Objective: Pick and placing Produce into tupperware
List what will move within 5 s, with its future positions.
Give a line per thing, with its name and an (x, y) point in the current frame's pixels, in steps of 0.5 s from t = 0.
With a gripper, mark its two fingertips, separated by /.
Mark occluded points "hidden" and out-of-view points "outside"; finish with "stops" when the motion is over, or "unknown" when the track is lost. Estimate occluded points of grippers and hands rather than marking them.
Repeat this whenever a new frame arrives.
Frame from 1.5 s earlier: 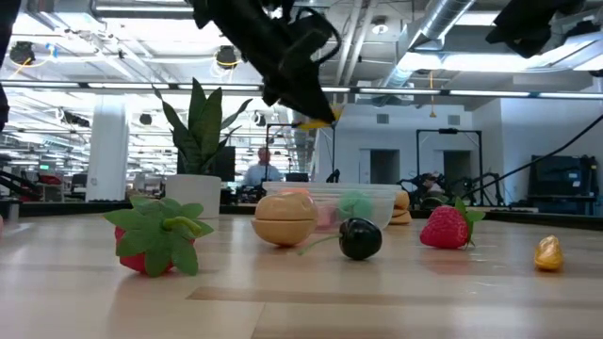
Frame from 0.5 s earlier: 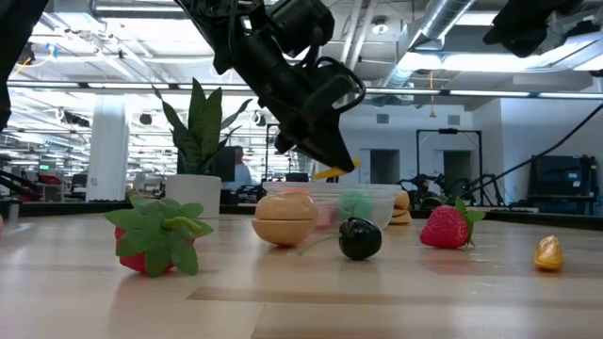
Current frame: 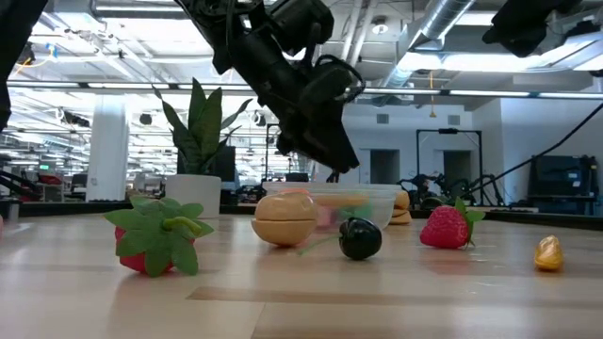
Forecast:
robot's left gripper: (348, 169)/(355, 165) (296, 113)/(295, 102) (228, 79)/(222, 69) (201, 63)/(195, 58) stops
robot's right gripper: (492, 26)/(484, 40) (551, 15)/(532, 35) outside outside outside outside outside outside outside outside outside

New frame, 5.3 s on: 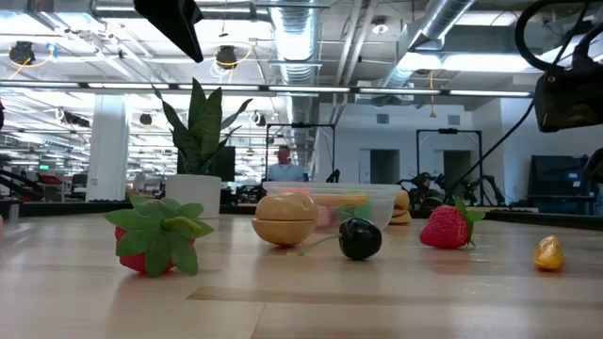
red toy fruit: hidden hidden (542, 186) (474, 132) (410, 94) (376, 111) (347, 144) (332, 168) (329, 185) (327, 202) (325, 213)
robot's left gripper: (201, 62)/(196, 58) (201, 62)/(196, 58) (201, 62)/(196, 58) (201, 62)/(196, 58) (201, 62)/(196, 58) (206, 60)/(202, 56) (207, 60)/(204, 56) (208, 60)/(205, 56) (208, 60)/(206, 57) (204, 68)/(201, 64) (188, 99)/(183, 89)
robot's right gripper: outside outside (558, 201)/(553, 214) (457, 118)/(461, 133) (395, 85)/(402, 99) (367, 105)/(374, 114) (338, 147)/(346, 155) (317, 162)/(326, 170) (317, 161)/(329, 172) (351, 118)/(356, 133) (433, 92)/(430, 109)

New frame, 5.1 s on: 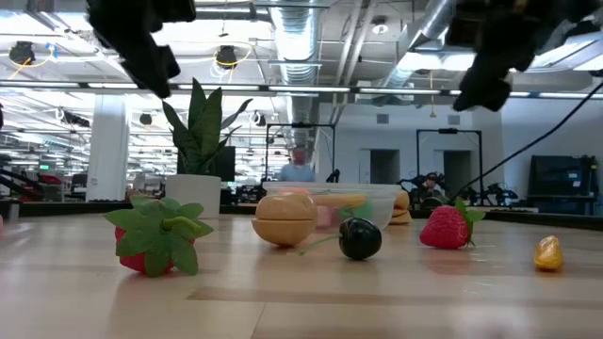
pink toy potato: (0, 225) (0, 225) (0, 225) (0, 225) (0, 225) (0, 225) (0, 225) (4, 226) (22, 225) (50, 224) (83, 214)
robot's left gripper: (167, 96)/(159, 82) (100, 83)/(76, 63) (23, 129)/outside outside outside outside outside outside (30, 232)/outside (60, 232)/(28, 240) (88, 223)/(70, 227)
robot's right gripper: (459, 91)/(454, 108) (486, 73)/(478, 91) (492, 74)/(484, 91) (487, 70)/(481, 87) (477, 74)/(474, 90) (472, 75)/(472, 91) (471, 77)/(470, 92) (471, 76)/(470, 92) (467, 72)/(467, 88) stops

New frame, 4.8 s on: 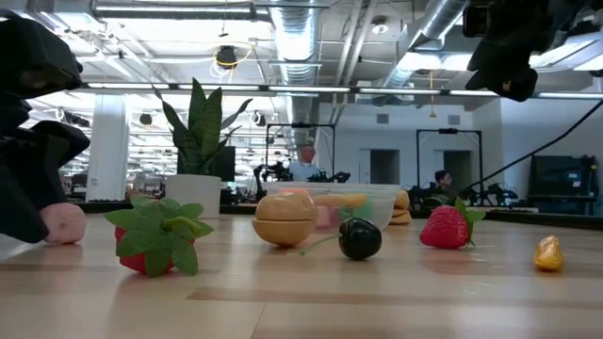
pink toy potato: (61, 223) (108, 204) (154, 185) (213, 121) (253, 65) (268, 71) (290, 105) (319, 141) (325, 158) (320, 189) (318, 199)
robot's left gripper: (69, 230)/(41, 237) (98, 223)/(88, 225) (136, 207)/(132, 209) (217, 127)/(221, 124) (253, 69)/(258, 63) (270, 75)/(275, 70) (289, 112)/(293, 106) (320, 152)/(326, 147) (327, 164)/(332, 160) (328, 163)/(337, 155) (321, 141)/(329, 130)
robot's right gripper: (467, 73)/(467, 88) (468, 73)/(467, 88) (477, 67)/(473, 84) (495, 57)/(487, 75) (474, 42)/(467, 59) (461, 32)/(454, 49) (448, 53)/(442, 68) (431, 55)/(425, 69) (433, 55)/(427, 70) (435, 54)/(429, 69) (515, 66)/(500, 84)

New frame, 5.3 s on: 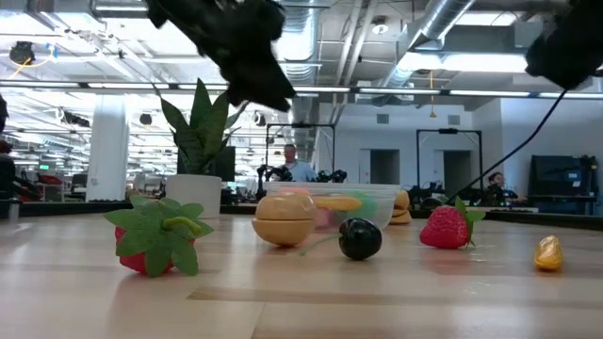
robot's left gripper: (291, 109)/(294, 98) (246, 73)/(244, 60) (227, 80)/(221, 71) (227, 89)/(220, 83) (209, 112)/(199, 106) (215, 106)/(205, 98) stops
robot's right gripper: (545, 50)/(529, 71) outside/(584, 89) outside outside outside outside outside outside outside outside outside

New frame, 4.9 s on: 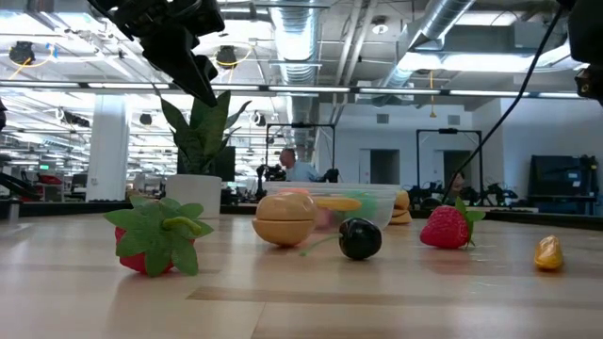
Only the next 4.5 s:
purple toy eggplant: hidden hidden (601, 238) (569, 175) (502, 141) (428, 119) (368, 107) (359, 131) (347, 145) (336, 144)
robot's right gripper: outside outside outside outside (472, 78)/(509, 114) (386, 84)/(412, 110) (359, 110)/(380, 120) (352, 138)/(369, 142) (338, 150)/(353, 154) (323, 150)/(339, 156)

